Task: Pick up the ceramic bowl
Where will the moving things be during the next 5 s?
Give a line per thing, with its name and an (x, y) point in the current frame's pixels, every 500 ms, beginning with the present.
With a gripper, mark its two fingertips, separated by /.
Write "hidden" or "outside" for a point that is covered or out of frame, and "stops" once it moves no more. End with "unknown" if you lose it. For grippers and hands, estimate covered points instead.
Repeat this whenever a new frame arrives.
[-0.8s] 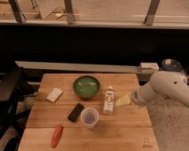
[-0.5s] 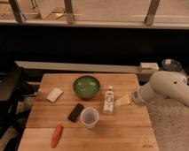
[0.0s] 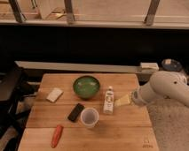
robot's right gripper: (117, 105)/(137, 106) (117, 105)/(137, 106) (117, 105)/(137, 106) (116, 97)/(135, 98) (106, 87)/(124, 87) (101, 84)/(118, 85) (99, 82)/(116, 83) (95, 82)/(111, 83) (88, 82)/(104, 84) (88, 85)/(103, 86) (89, 90)/(98, 90)

